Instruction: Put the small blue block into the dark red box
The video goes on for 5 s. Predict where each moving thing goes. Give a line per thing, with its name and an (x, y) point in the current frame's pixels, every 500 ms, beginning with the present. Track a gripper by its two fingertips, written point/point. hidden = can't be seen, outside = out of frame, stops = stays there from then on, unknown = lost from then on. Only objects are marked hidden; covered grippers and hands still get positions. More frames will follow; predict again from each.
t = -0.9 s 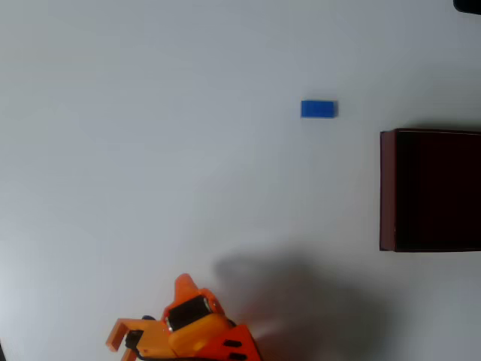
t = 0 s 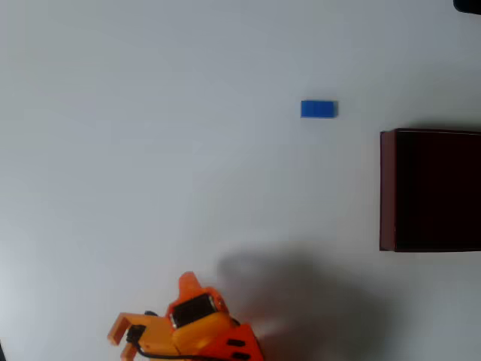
gripper: (190, 279)/(190, 279) (207, 255)/(207, 245) (251, 204)/(251, 182) (281, 164)/(281, 140) (300, 133)/(300, 111) (307, 121)/(309, 99) (305, 122)/(307, 100) (313, 121)/(314, 100) (325, 123)/(327, 102) (331, 127)/(332, 119) (372, 151)/(375, 143)

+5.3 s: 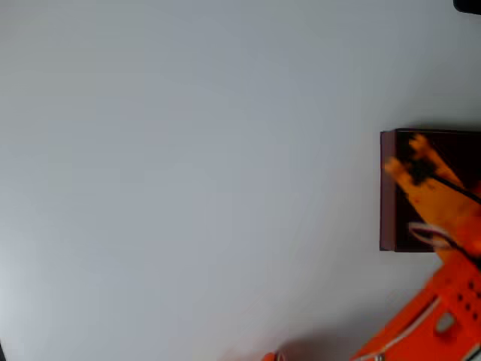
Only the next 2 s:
gripper: (438, 198)/(445, 191) (451, 218)/(459, 213) (405, 215)/(419, 203) (251, 247)/(251, 240) (169, 291)/(169, 291)

